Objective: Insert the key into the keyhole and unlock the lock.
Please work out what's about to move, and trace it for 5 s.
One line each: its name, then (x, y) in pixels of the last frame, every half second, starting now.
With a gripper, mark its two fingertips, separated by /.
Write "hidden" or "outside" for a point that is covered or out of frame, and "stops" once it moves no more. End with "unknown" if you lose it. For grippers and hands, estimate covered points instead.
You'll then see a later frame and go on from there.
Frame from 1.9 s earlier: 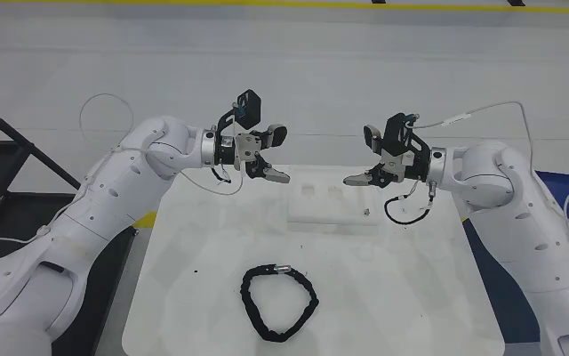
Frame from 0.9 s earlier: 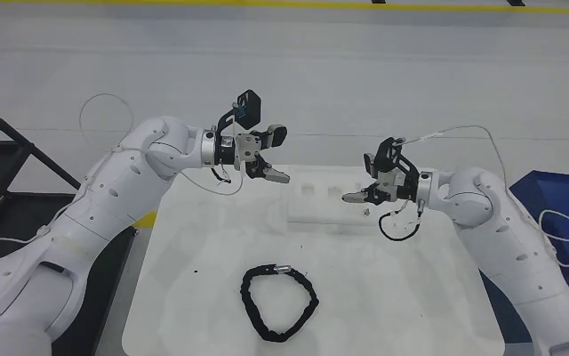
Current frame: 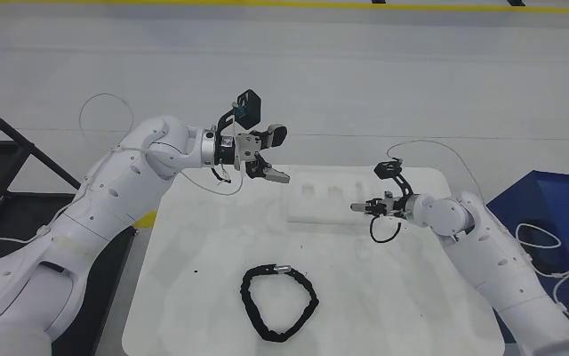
small silver key: (366, 213) (366, 213) (366, 213) (366, 213) (366, 213) (366, 213) hidden hidden hidden (345, 205) (360, 201)
robot's right gripper: (349, 208)/(380, 199) (344, 211)/(379, 207) (339, 210)/(373, 209) (339, 210)/(374, 208) (341, 216)/(380, 212) (352, 213)/(370, 212) (359, 213)/(366, 212) (362, 213)/(363, 214) (363, 206)/(364, 206) (343, 206)/(343, 206) (364, 200)/(365, 200)

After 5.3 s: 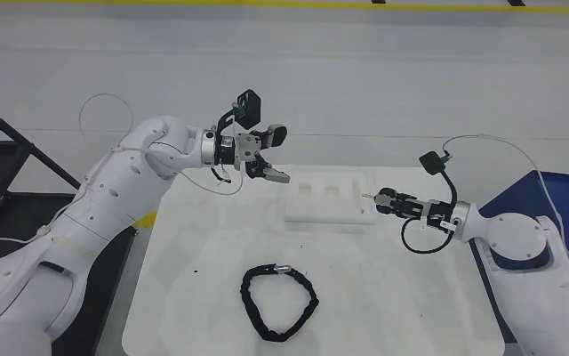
small silver key: (372, 198) (372, 198) (372, 198) (372, 198) (372, 198) (372, 198) (372, 198) (372, 198) (372, 198) (365, 211) (359, 227)
black chain lock: (279, 302) (279, 302) (279, 302) (279, 302) (279, 302) (279, 302) (279, 302) (279, 302) (280, 301) (290, 290) (307, 266)
robot's left gripper: (287, 132)/(291, 181) (284, 160)/(289, 205) (284, 210)/(286, 255) (287, 221)/(285, 270) (287, 221)/(285, 270) (282, 235)/(278, 285) (281, 245)/(277, 294) (286, 251)/(282, 287) (289, 266)/(288, 268) (298, 251)/(297, 253) (326, 240)/(326, 242)
robot's right gripper: (372, 198)/(373, 198) (372, 198)/(373, 198) (372, 198)/(373, 198) (372, 198)/(373, 198) (372, 198)/(373, 198) (372, 198)/(373, 198) (372, 198)/(373, 198) (372, 198)/(373, 198) (372, 198)/(373, 198) (372, 199)/(372, 199) (359, 229)/(359, 229)

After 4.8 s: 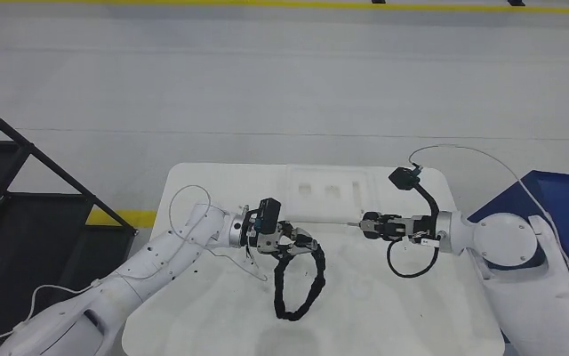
small silver key: (357, 225) (362, 231) (362, 231) (363, 246) (365, 235) (365, 233) (365, 233) (364, 236) (364, 239) stops
black chain lock: (300, 279) (319, 247) (317, 256) (325, 244) (333, 250) stops
robot's left gripper: (315, 243)/(315, 245) (334, 226)/(334, 228) (334, 226)/(334, 228) (345, 232)/(345, 234) (352, 229)/(352, 231) (353, 227)/(353, 229) (353, 228)/(352, 230) (353, 227)/(353, 229) (351, 229)/(351, 231) stops
robot's right gripper: (358, 225)/(358, 225) (363, 231)/(363, 230) (363, 231)/(363, 231) (364, 246)/(364, 246) (366, 233)/(366, 233) (364, 234)/(365, 234) (364, 232)/(364, 232) (361, 235)/(362, 235) (363, 243)/(363, 243) stops

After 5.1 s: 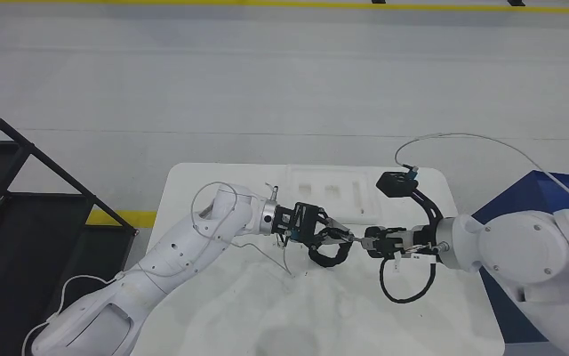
small silver key: (362, 241) (358, 241) (352, 237) (360, 232) (355, 224) (353, 227) (351, 230) (349, 232) stops
black chain lock: (331, 247) (331, 248) (330, 248) (330, 250) (324, 252) (322, 252) (320, 252) stops
robot's left gripper: (352, 233)/(351, 235) (354, 236)/(354, 238) (350, 231)/(349, 233) (352, 237)/(352, 239) (342, 229)/(341, 231) (338, 233)/(338, 234) (342, 232)/(342, 234) (344, 236)/(344, 237) stops
robot's right gripper: (360, 243)/(361, 242) (358, 245)/(358, 245) (339, 238)/(368, 225) (351, 273)/(376, 221) (352, 275)/(374, 222) (349, 280)/(366, 215) (345, 297)/(354, 225) (354, 280)/(361, 210) (355, 242)/(356, 232) (354, 245)/(356, 226) (357, 248)/(359, 222)

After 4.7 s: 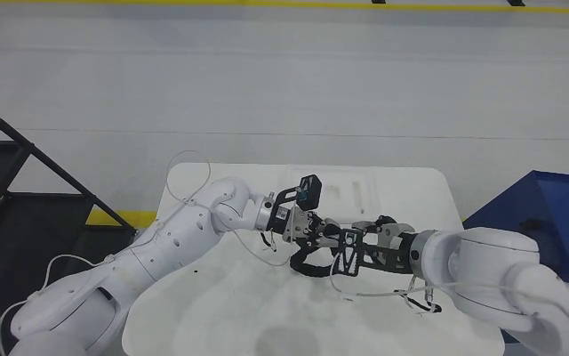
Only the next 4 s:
small silver key: (349, 235) (348, 236) (348, 237) (348, 238) (342, 241) (332, 246) (322, 250) stops
black chain lock: (317, 253) (317, 253) (318, 255) (324, 261) (323, 264) (319, 265) (314, 266) stops
robot's left gripper: (343, 238)/(343, 240) (343, 239)/(343, 240) (345, 241)/(344, 242) (344, 240)/(344, 241) (323, 249)/(323, 251) (313, 247)/(313, 268) (311, 195)/(311, 245) (291, 136)/(294, 190) (286, 109)/(292, 162)
robot's right gripper: (356, 245)/(358, 225) (355, 242)/(357, 227) (345, 239)/(346, 237) (343, 238)/(344, 237) (350, 259)/(362, 220) (352, 281)/(361, 226) (356, 256)/(357, 201) (365, 204)/(365, 153) (369, 177)/(372, 127)

